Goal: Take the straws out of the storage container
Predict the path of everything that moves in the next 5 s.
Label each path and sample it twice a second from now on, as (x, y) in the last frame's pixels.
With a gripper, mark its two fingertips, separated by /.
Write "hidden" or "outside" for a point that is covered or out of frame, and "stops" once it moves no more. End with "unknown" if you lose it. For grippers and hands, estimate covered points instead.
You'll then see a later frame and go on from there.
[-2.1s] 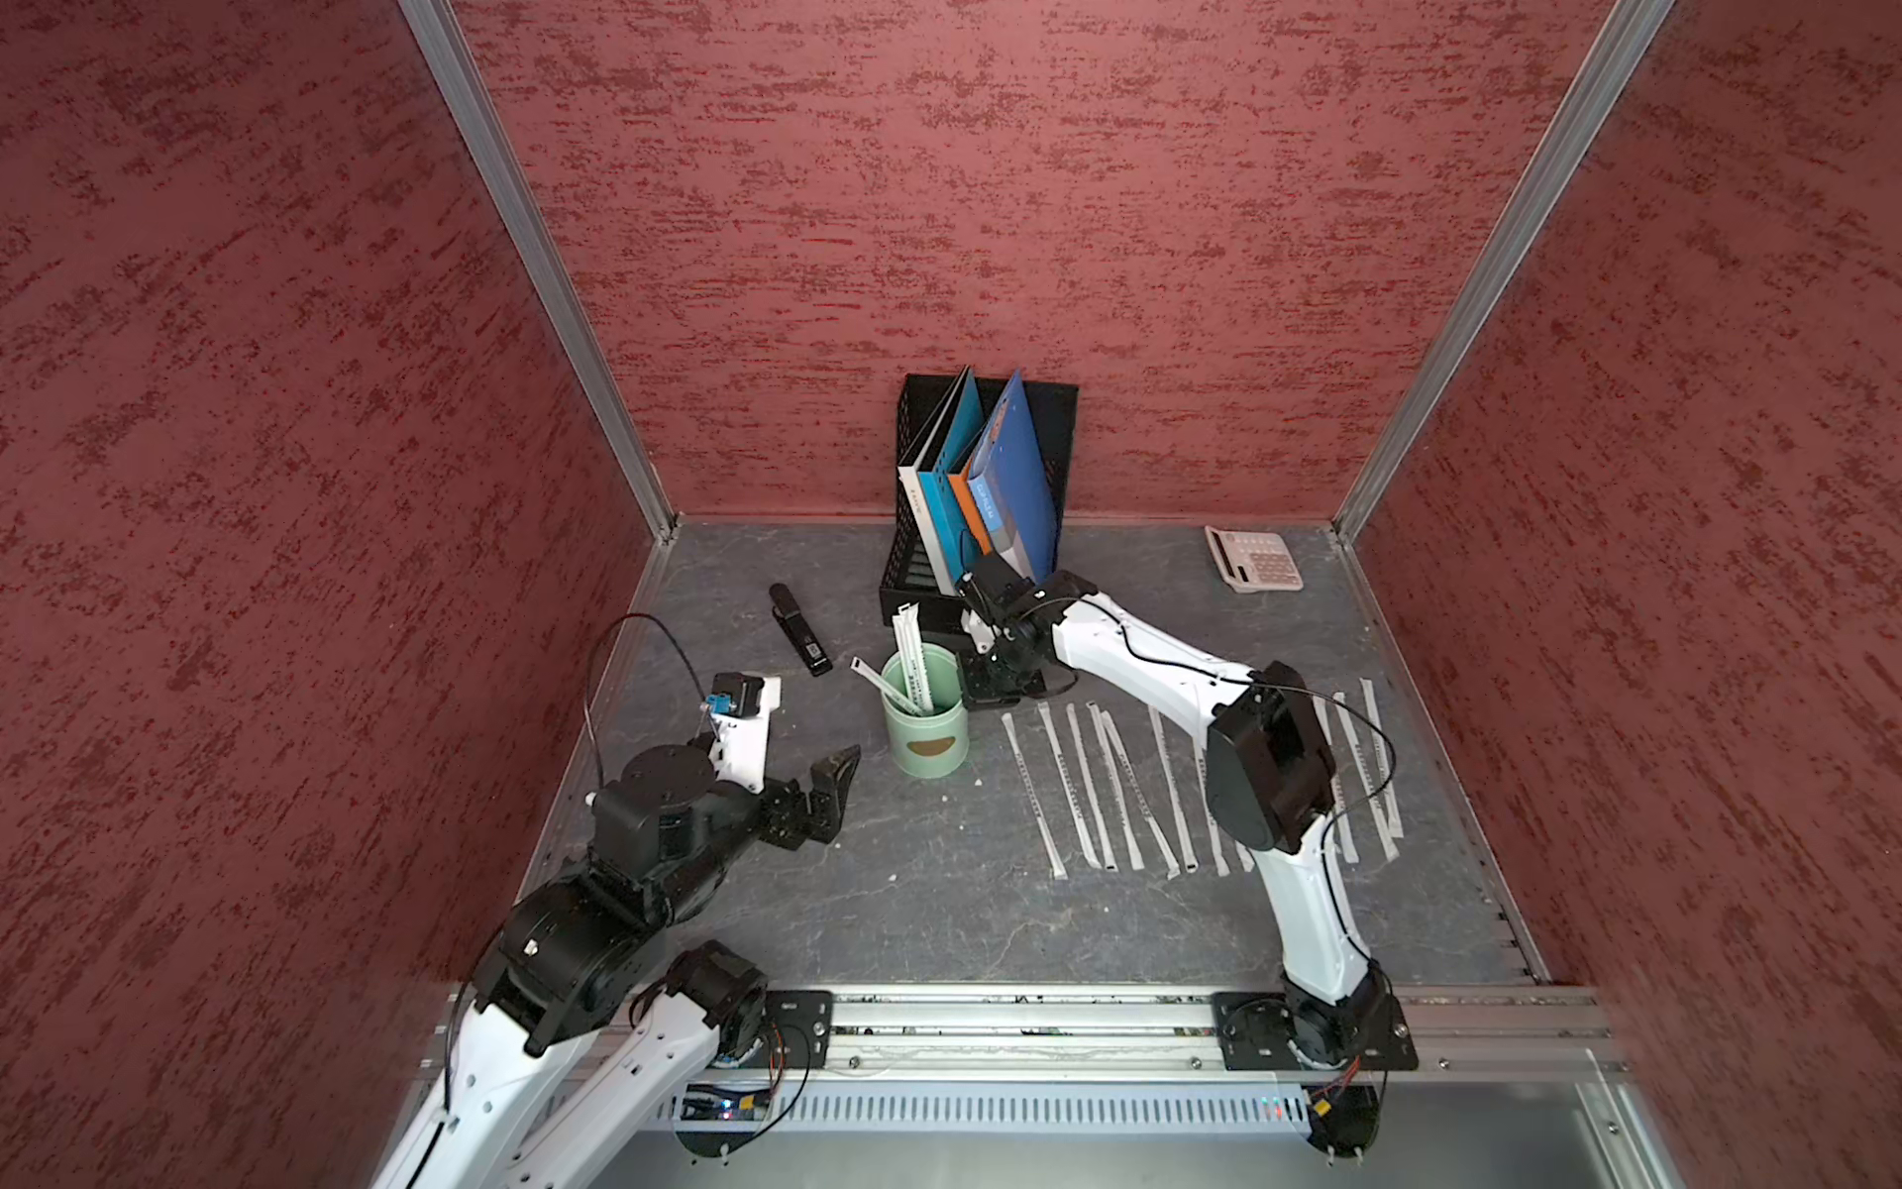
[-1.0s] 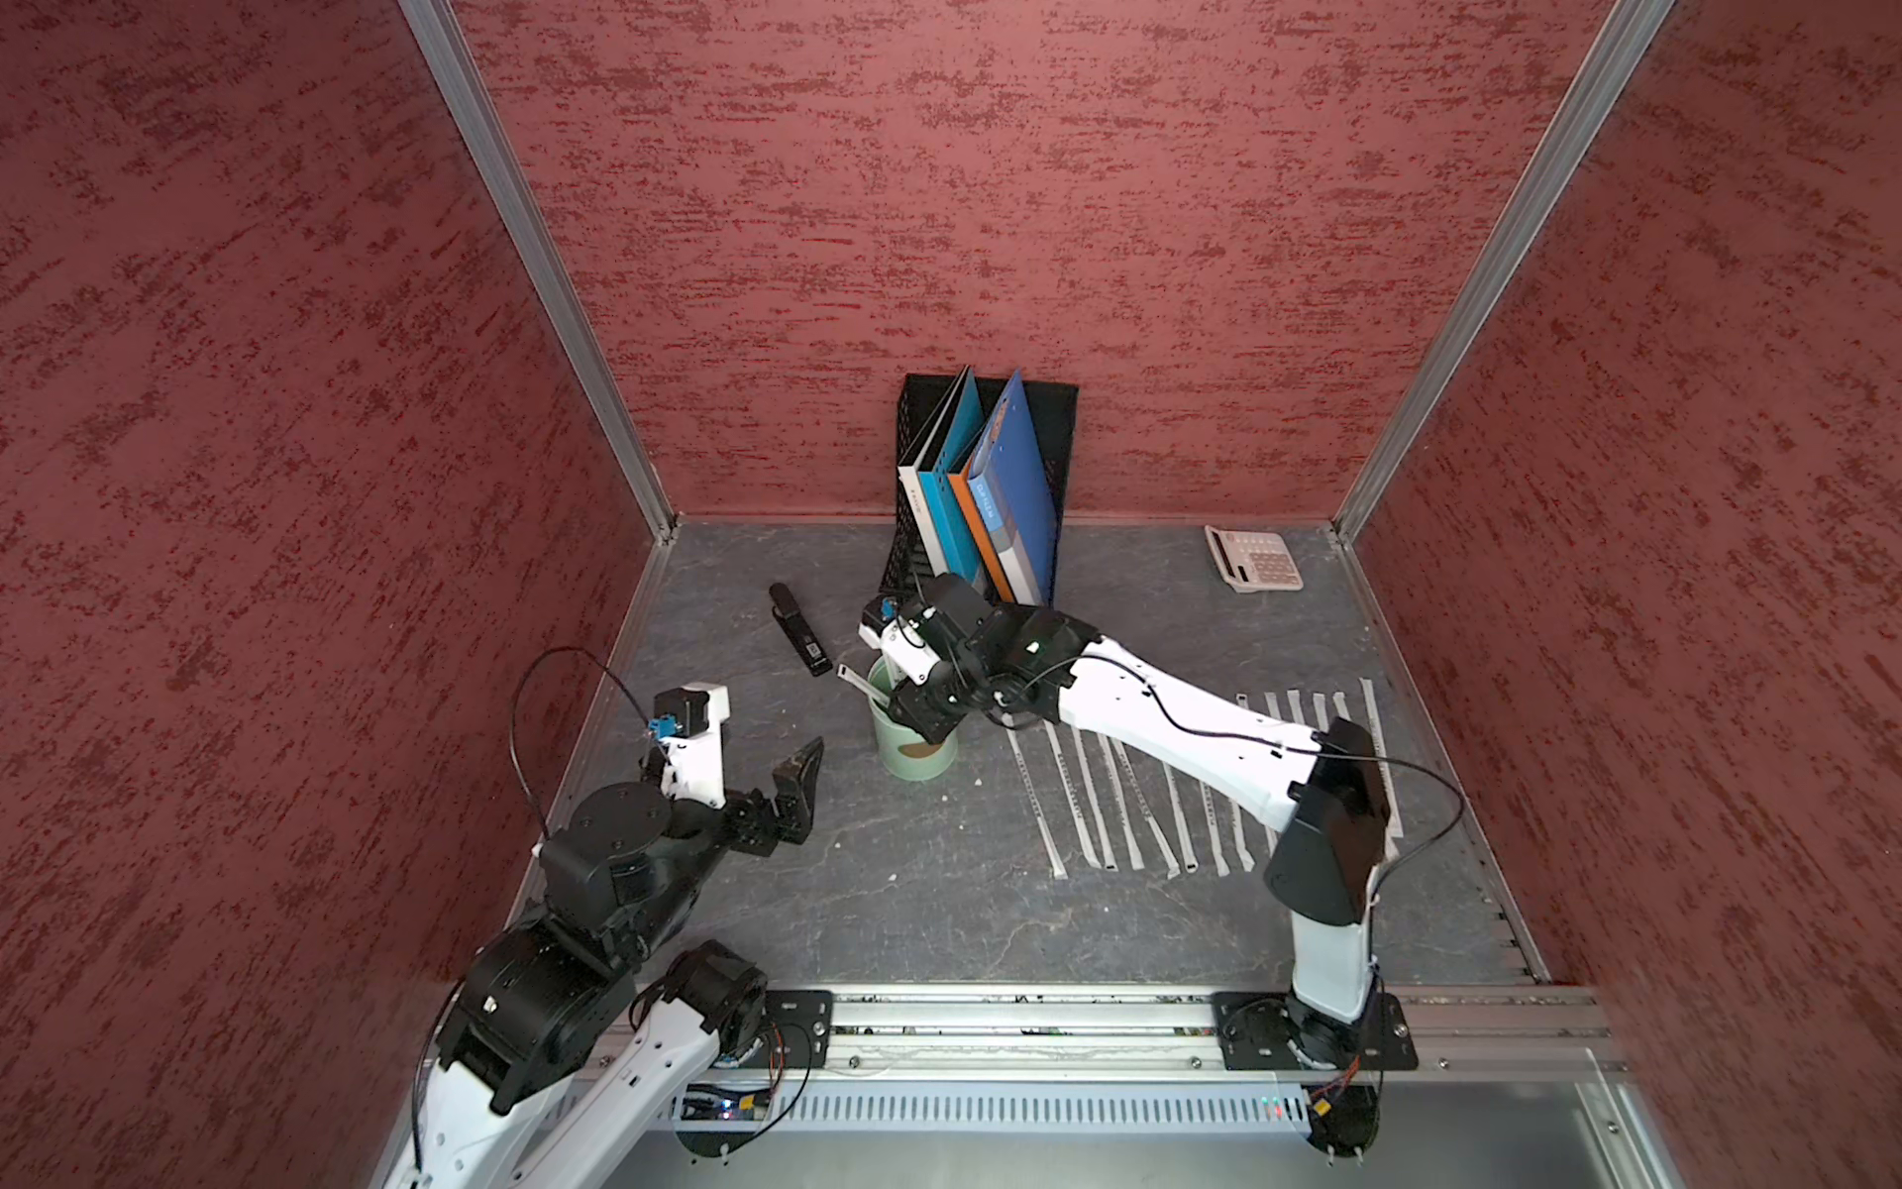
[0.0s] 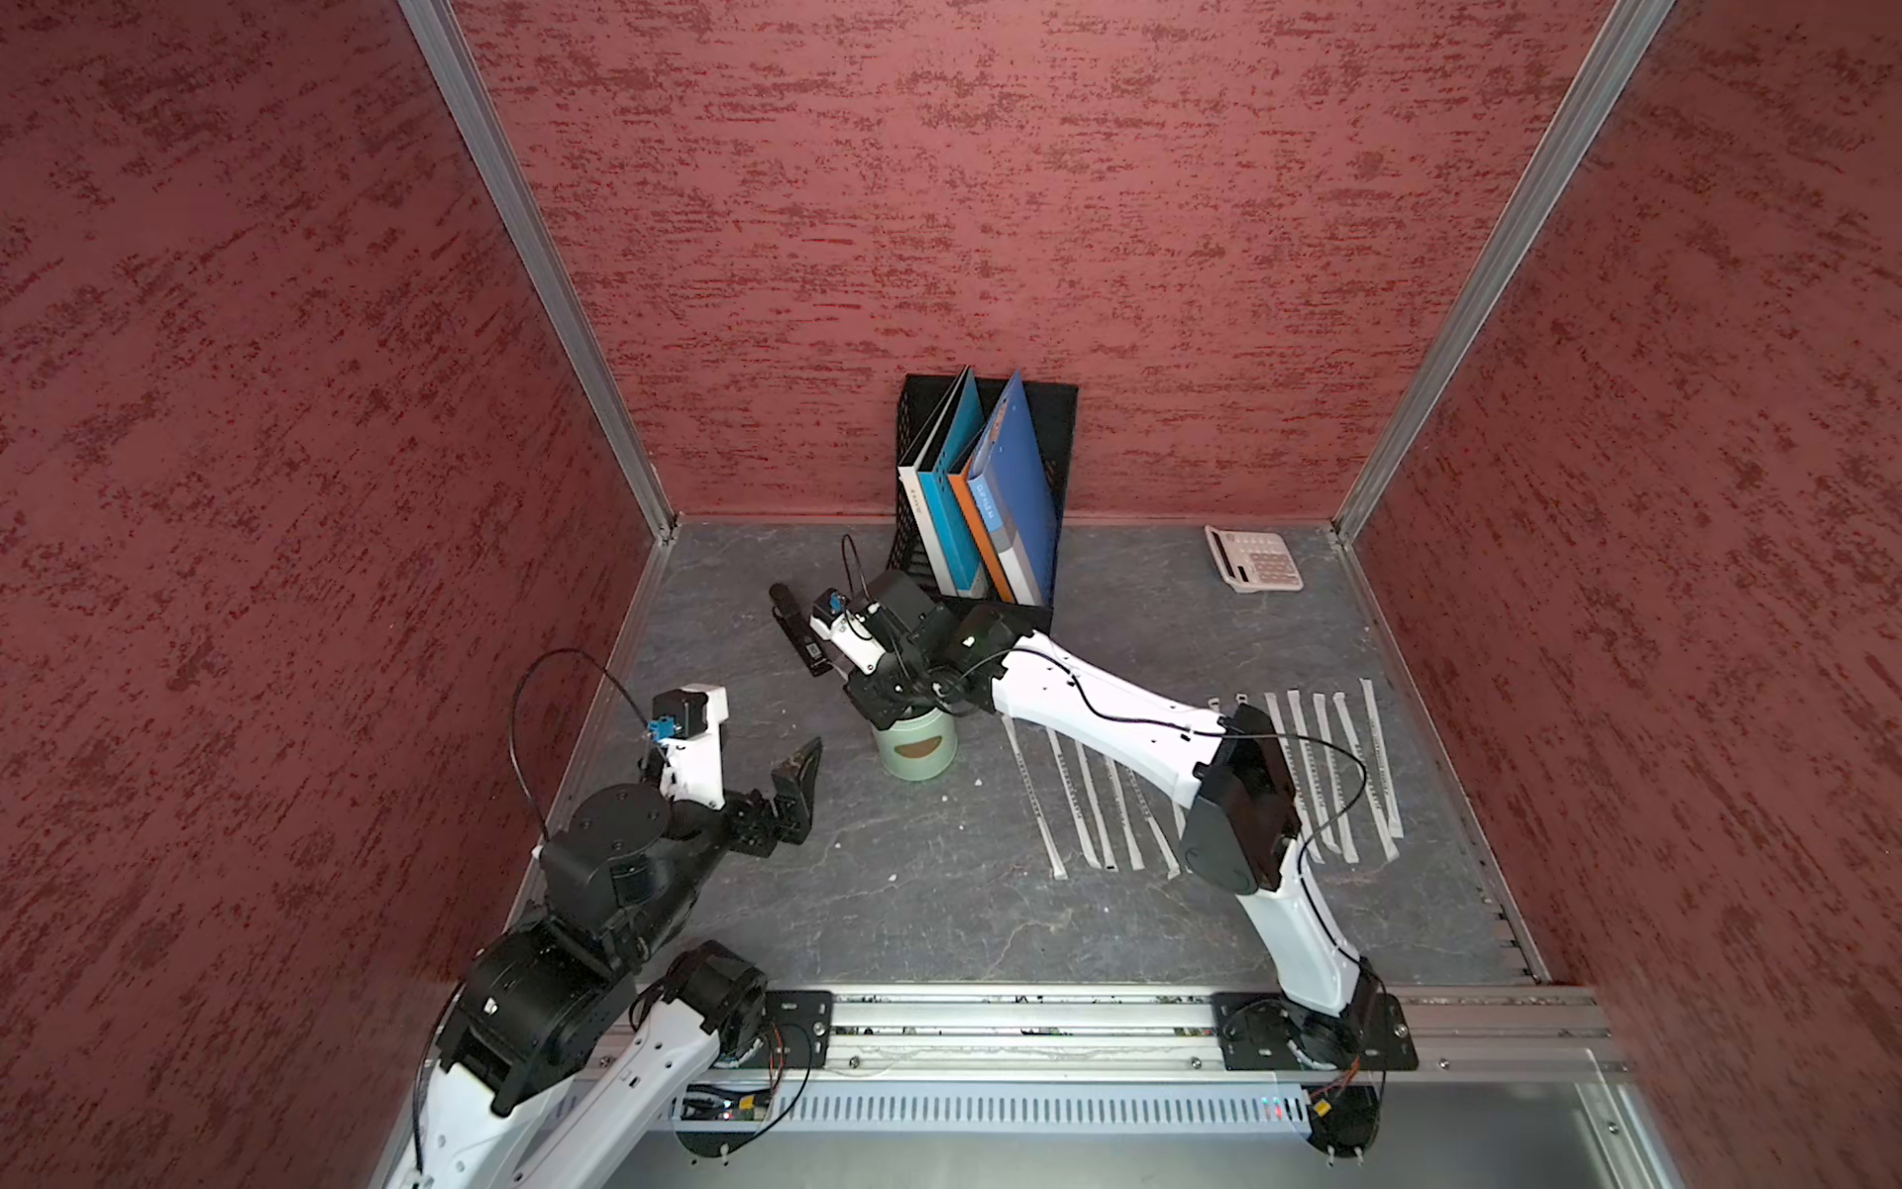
white wrapped straw: hidden hidden (918, 659) (1007, 682) (1026, 771) (1006, 817) stops
robot's right gripper: (852, 693)/(857, 688) (859, 667)/(861, 665) (897, 589)/(899, 587) (1005, 573)/(1006, 572) (1018, 695)/(1019, 695) (991, 747)/(992, 747) (992, 744)/(995, 744) (993, 747)/(998, 747) (990, 735)/(1002, 735) (955, 634)/(969, 632) (939, 651)/(951, 648)

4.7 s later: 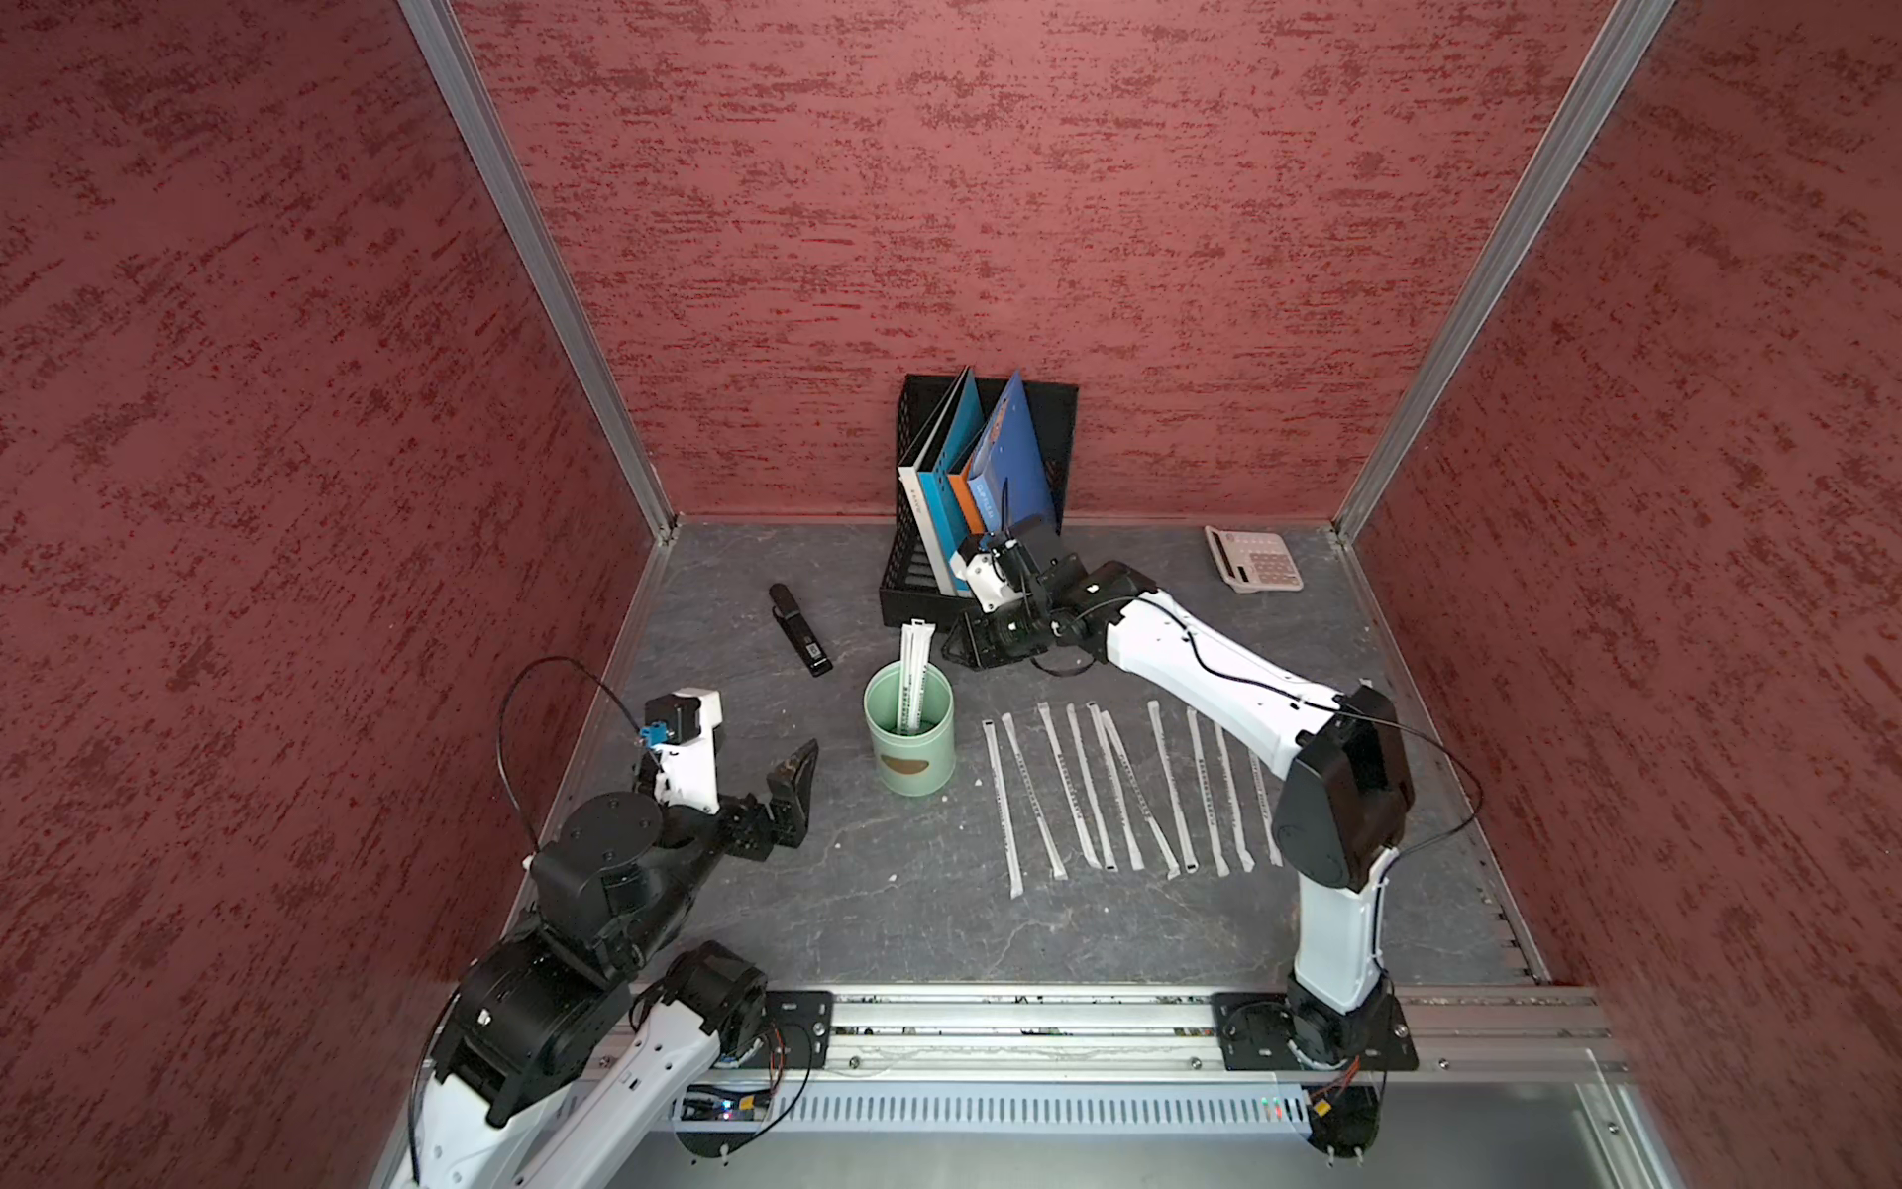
white wrapped straw: (915, 690) (915, 690) (915, 690) (913, 690) (912, 681) (952, 625) (1009, 652) (1013, 759) (983, 804) stops
robot's right gripper: (947, 651)/(960, 648) (930, 650)/(944, 647) (921, 657)/(933, 655) (923, 657)/(925, 656) (924, 645)/(925, 645) (960, 584)/(961, 584) (1032, 594)/(1033, 594) (1018, 709)/(1019, 709) (984, 736)/(985, 736) stops

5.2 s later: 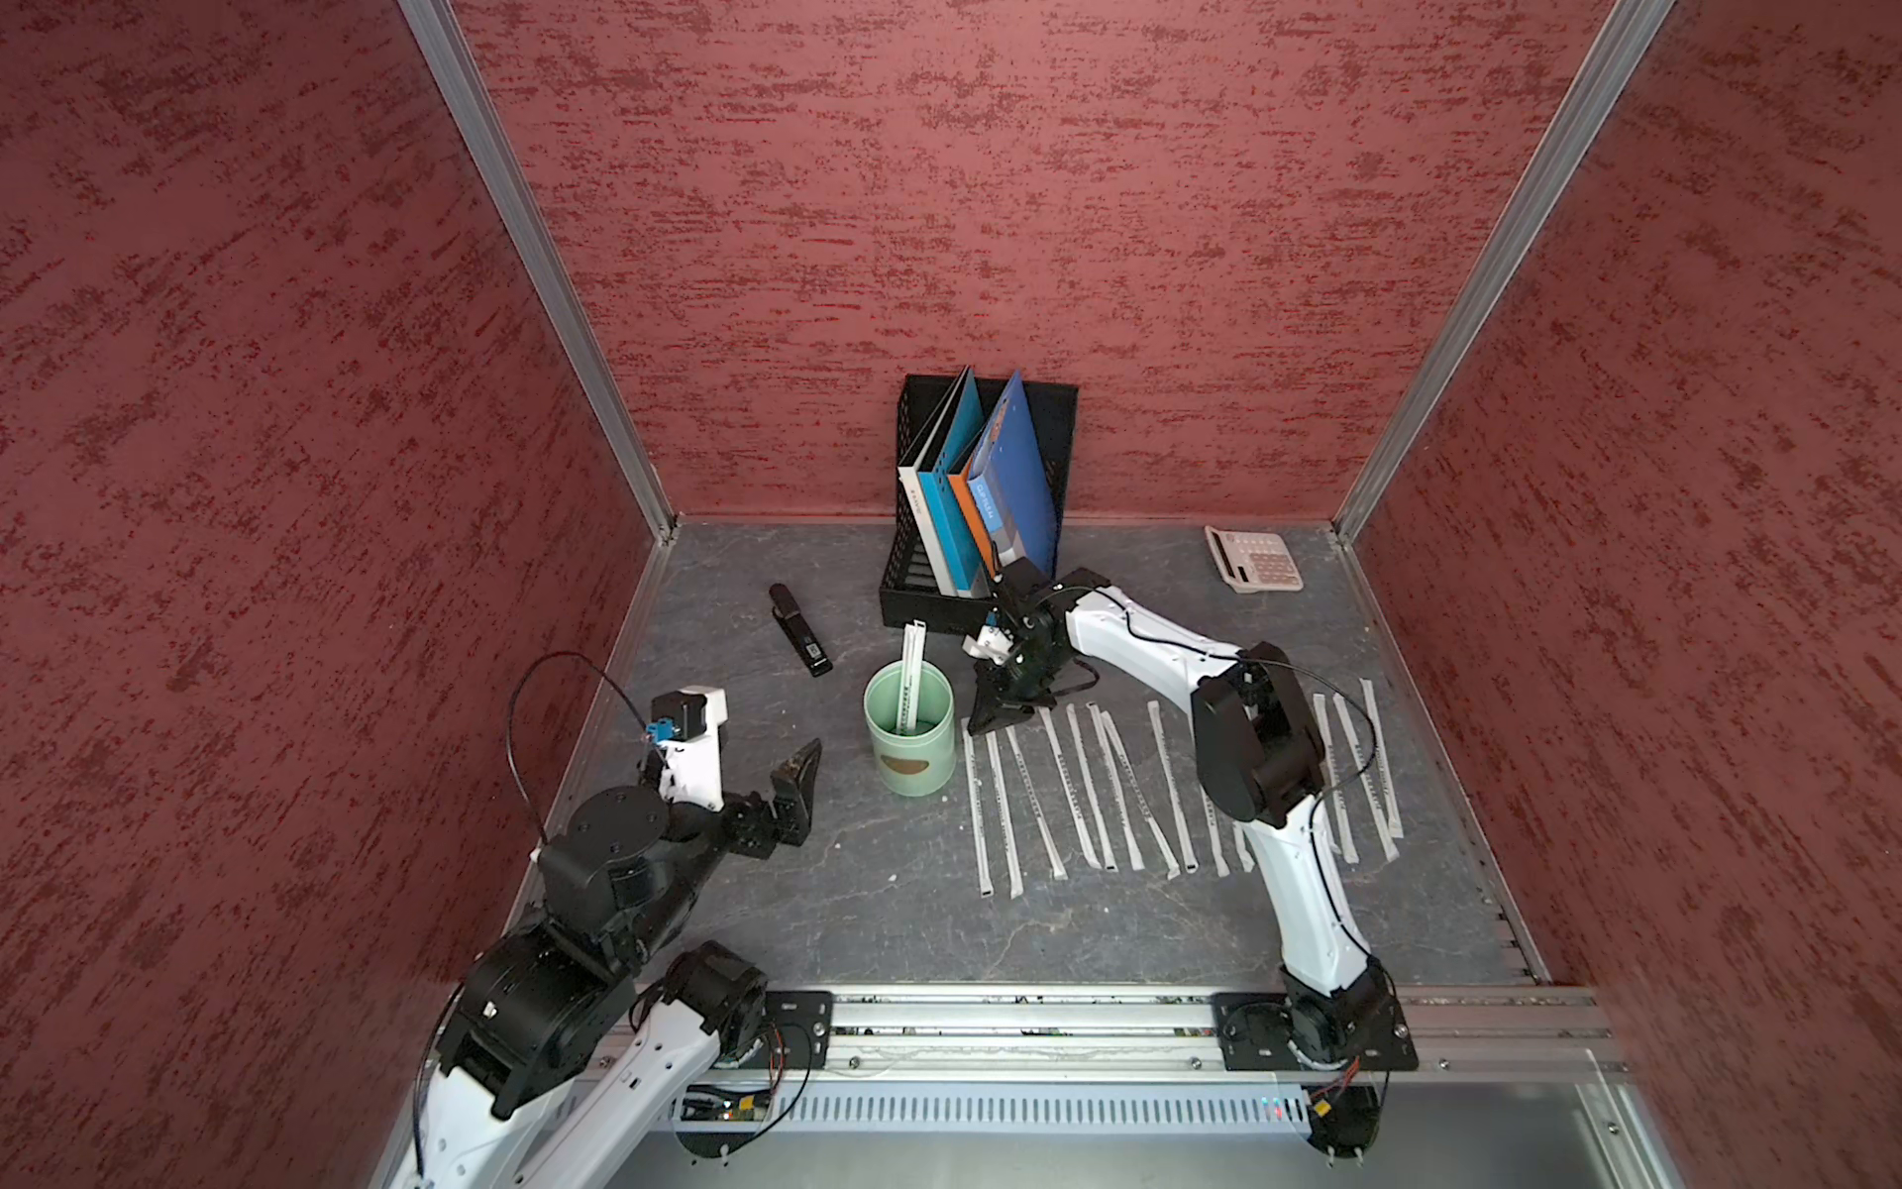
white wrapped straw: (912, 690) (912, 690) (912, 690) (912, 690) (912, 690) (912, 682) (918, 663) (957, 653) (999, 678) (1046, 733) (1064, 771)
robot's right gripper: (975, 729)/(979, 730) (970, 652)/(983, 650) (927, 653)/(939, 650) (922, 656)/(934, 653) (916, 655)/(925, 653) (917, 650)/(918, 650) (930, 617)/(931, 617) (974, 588)/(974, 588) (1033, 576)/(1034, 575) (1049, 665)/(1050, 665) (1049, 713)/(1050, 713)

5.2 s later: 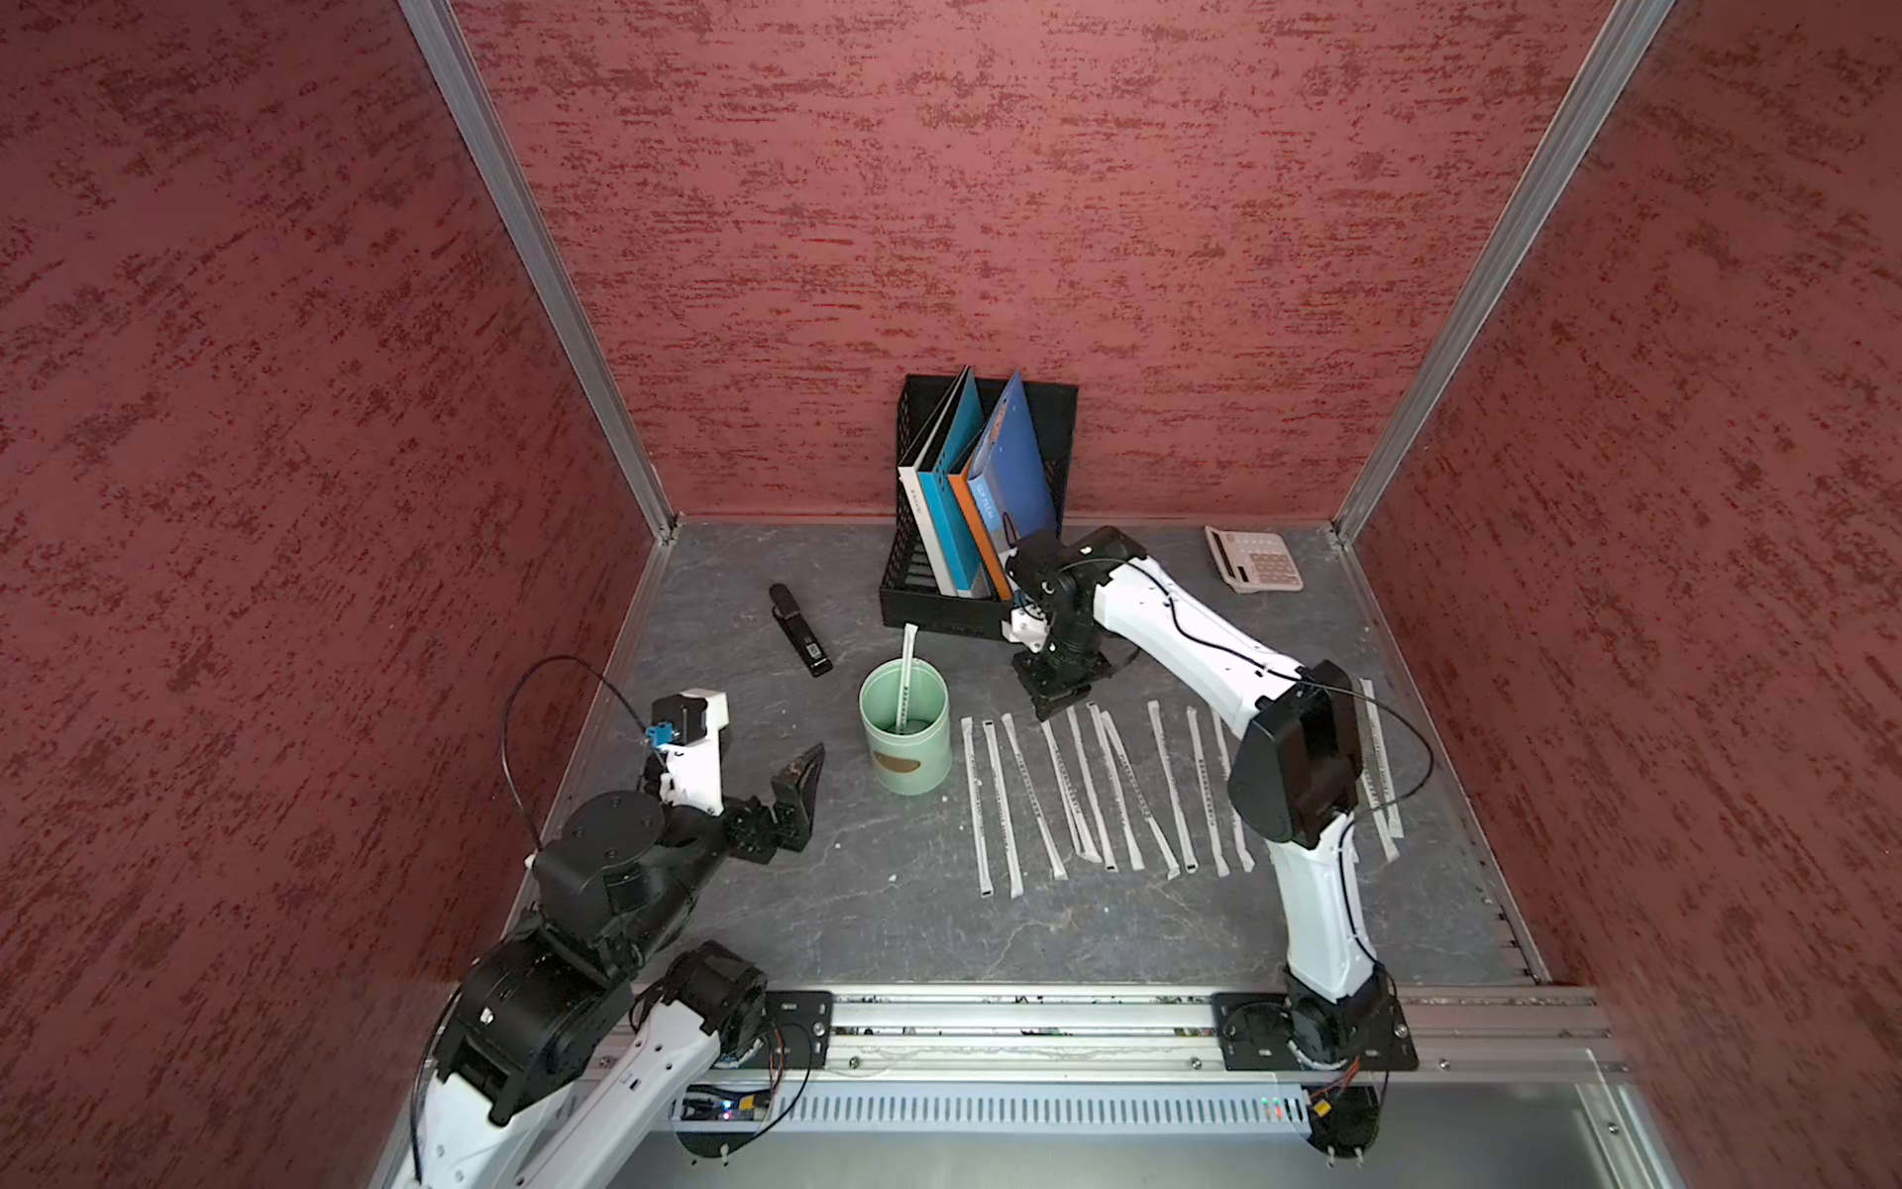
robot's left gripper: (734, 732)/(821, 749) (734, 732)/(822, 749) (734, 732)/(821, 749) (734, 732)/(821, 749) (734, 732)/(822, 749) (734, 732)/(822, 749) (734, 732)/(821, 748) (765, 726)/(849, 741) (826, 712)/(898, 713) (833, 721)/(881, 713) (847, 716)/(879, 710)
robot's right gripper: (1045, 714)/(1046, 714) (1043, 726)/(1044, 726) (1038, 720)/(1041, 719) (1038, 715)/(1043, 714) (1036, 715)/(1045, 713) (1035, 706)/(1045, 704) (947, 640)/(962, 635) (922, 650)/(937, 644) (936, 634)/(952, 627) (948, 628)/(965, 621) (953, 633)/(970, 626)

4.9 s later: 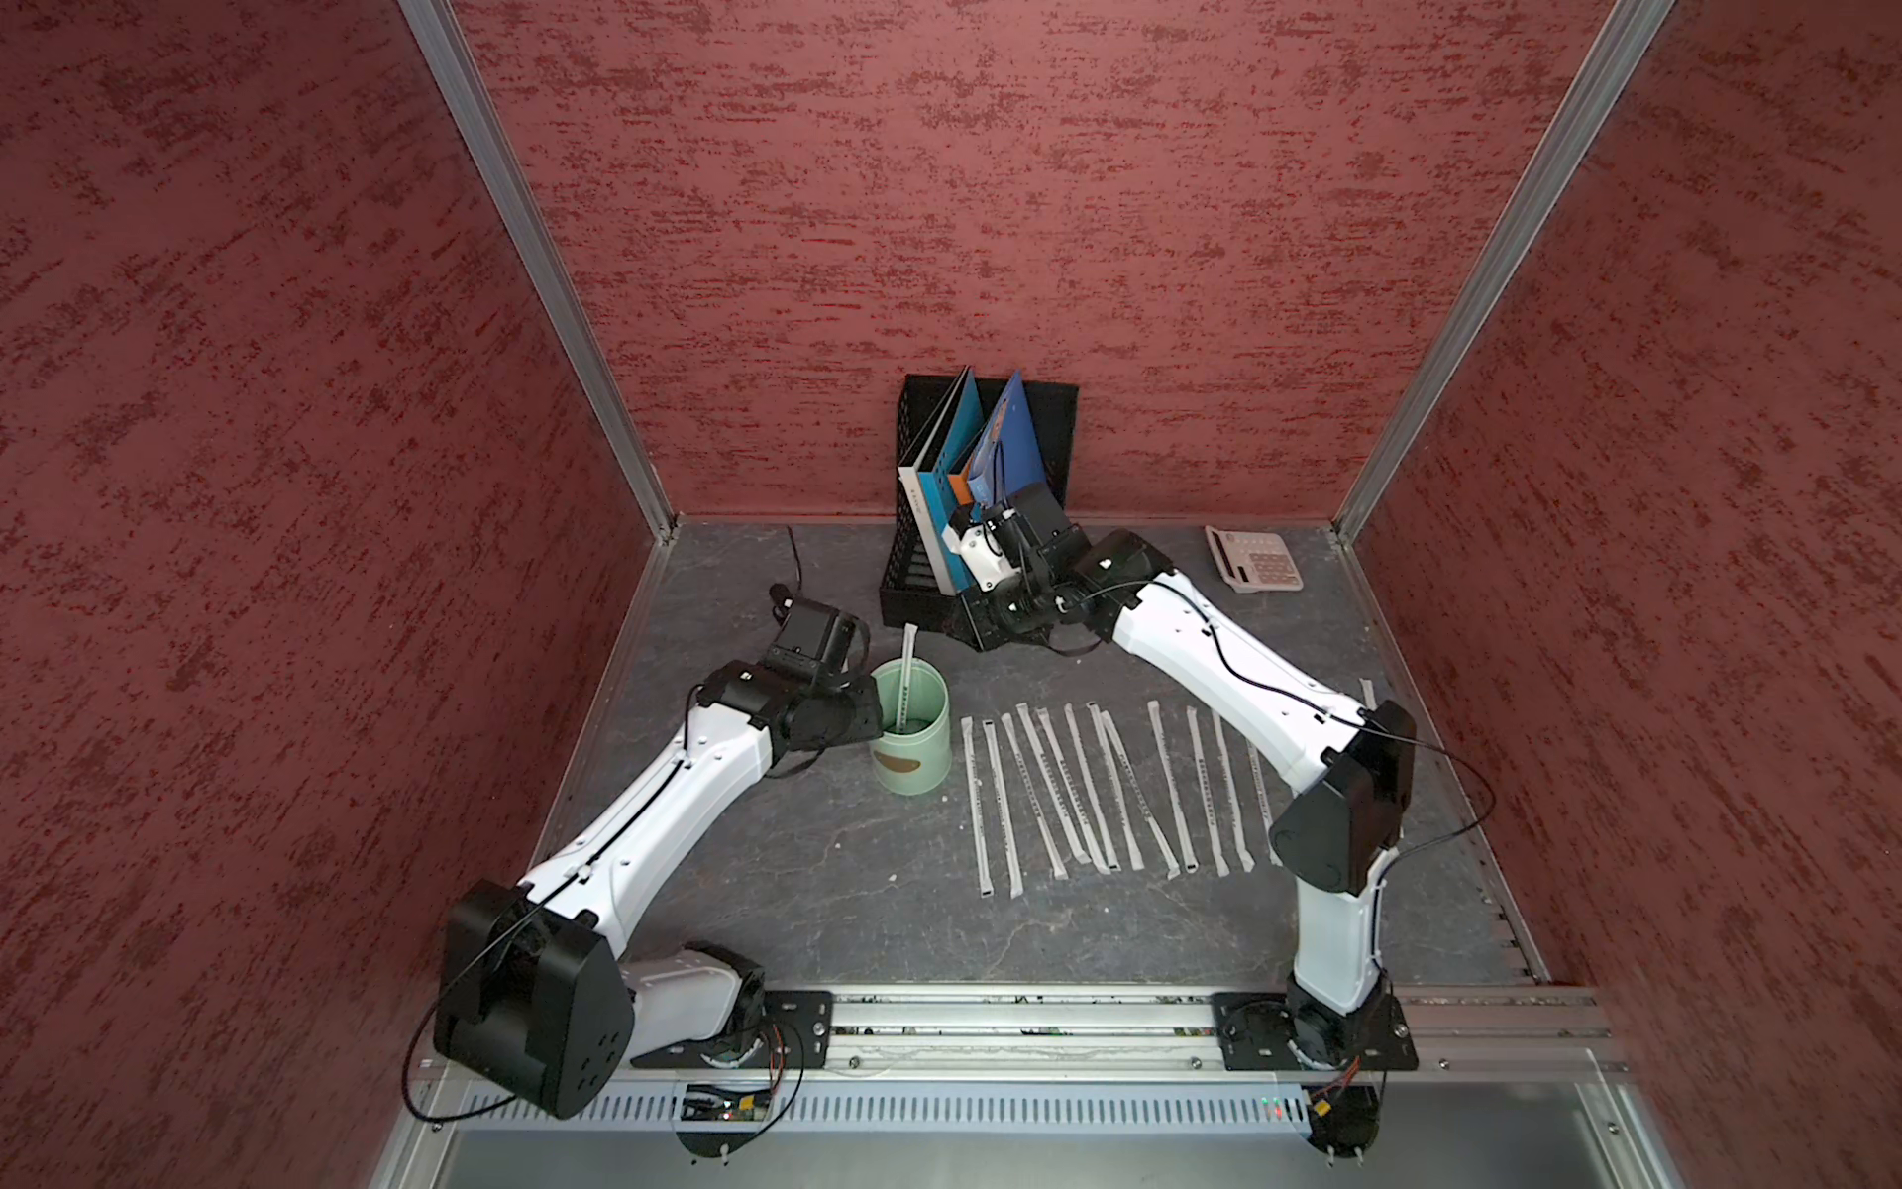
green cup: (906, 728) (906, 731) (909, 722) (865, 743) (833, 760) (814, 770) stops
white wrapped straw: (903, 693) (909, 699) (880, 716) (844, 734) (814, 742) (798, 744) (797, 735) (798, 732) (810, 741) stops
robot's left gripper: (843, 720)/(880, 713) (858, 709)/(869, 707) (847, 704)/(852, 703) (805, 721)/(809, 721) (760, 748)/(764, 747) (732, 741)/(777, 732) (674, 737)/(751, 714) (674, 743)/(764, 721) (649, 751)/(741, 729) stops
robot's right gripper: (949, 628)/(966, 622) (960, 633)/(977, 626) (958, 634)/(976, 627) (918, 648)/(935, 640) (892, 658)/(910, 649) (856, 678)/(873, 665) (801, 720)/(818, 705) (797, 750)/(814, 736) (786, 738)/(803, 725) (791, 724)/(808, 711) (795, 691)/(813, 677)

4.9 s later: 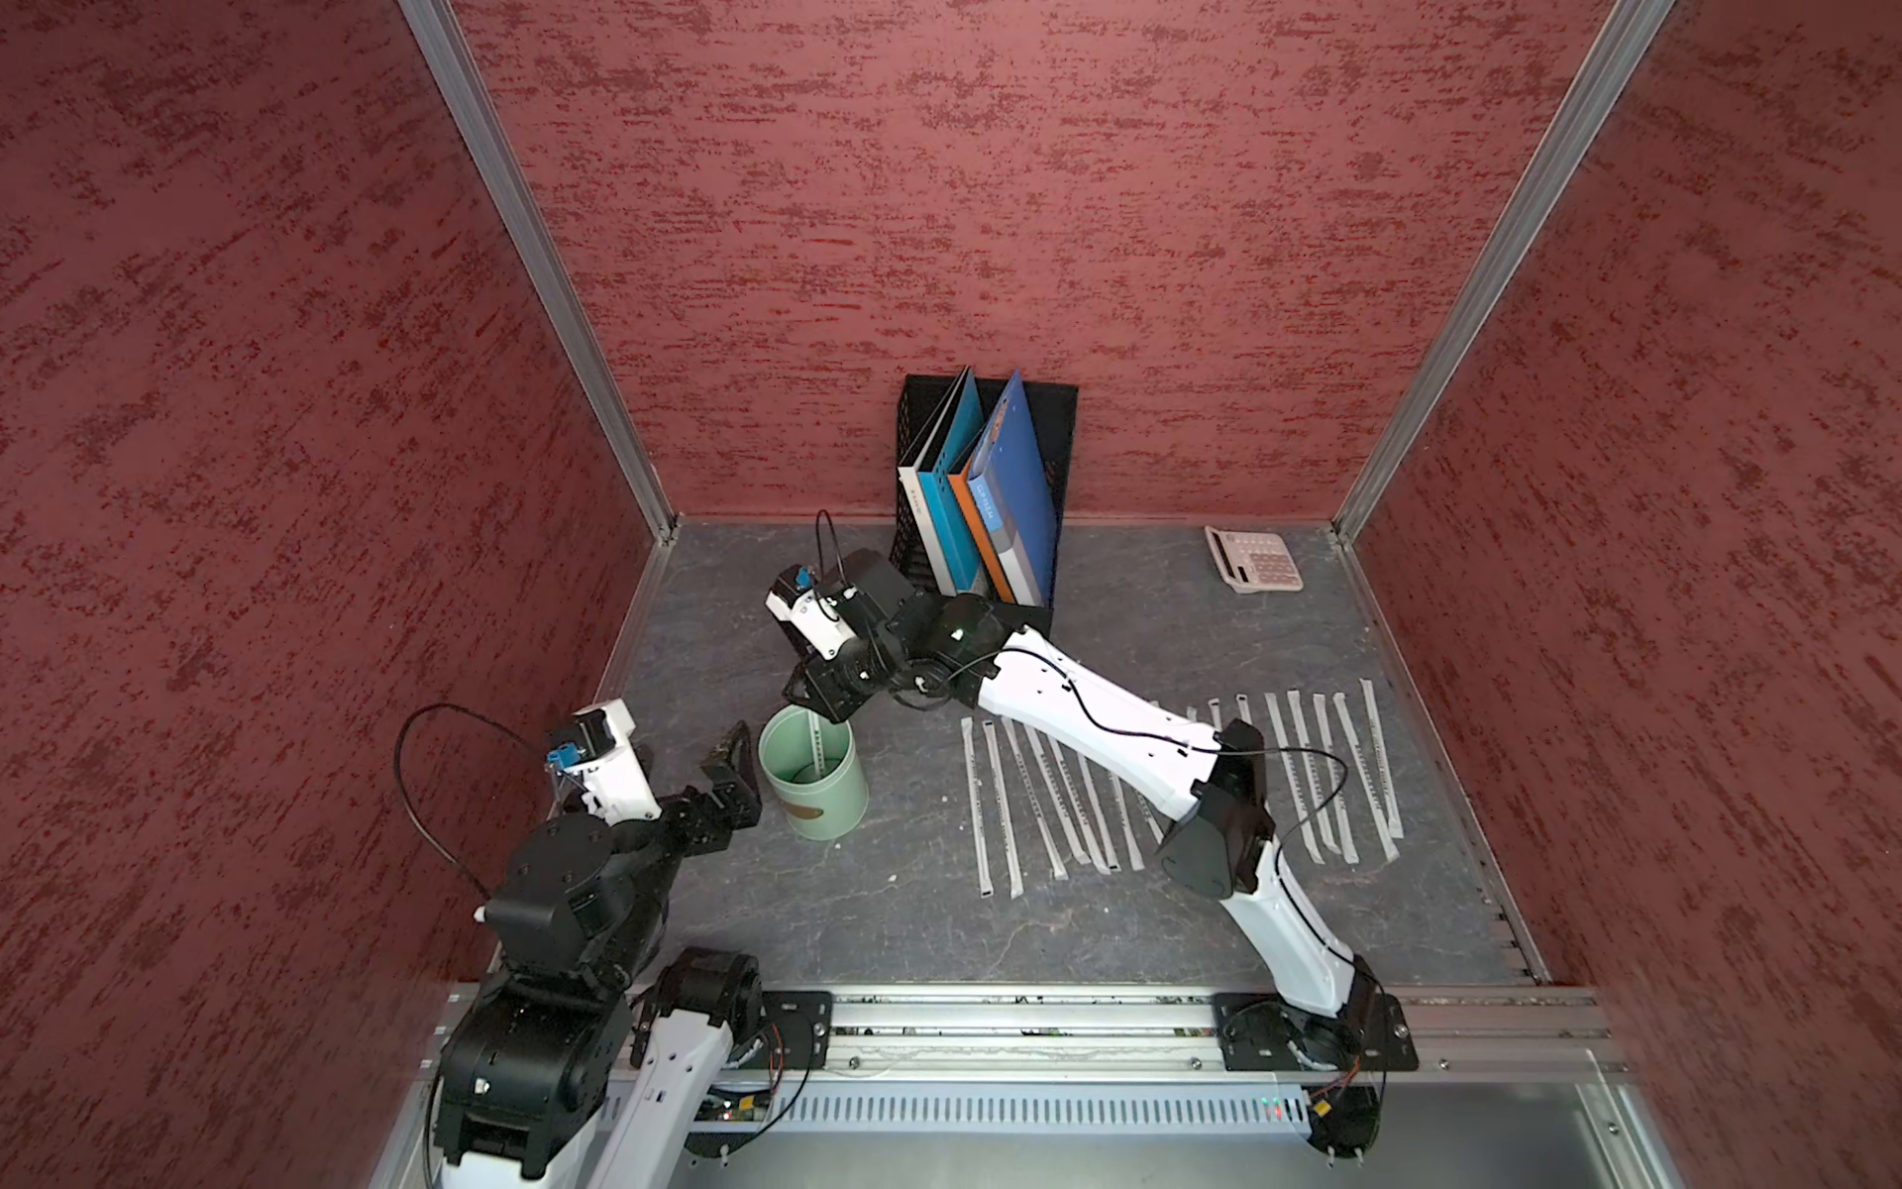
white wrapped straw: (814, 743) (814, 738) (814, 737) (814, 723) (845, 667) (922, 591) (942, 737) (933, 787) (940, 809) stops
robot's left gripper: (652, 746)/(745, 726) (680, 740)/(770, 732) (686, 737)/(776, 732) stops
robot's right gripper: (791, 692)/(809, 677) (807, 688)/(825, 674) (809, 690)/(826, 679) (807, 677)/(808, 677) (828, 599)/(829, 598) (938, 527)/(939, 527) (943, 664)/(944, 664) (936, 711)/(937, 711) (935, 739)/(937, 739) stops

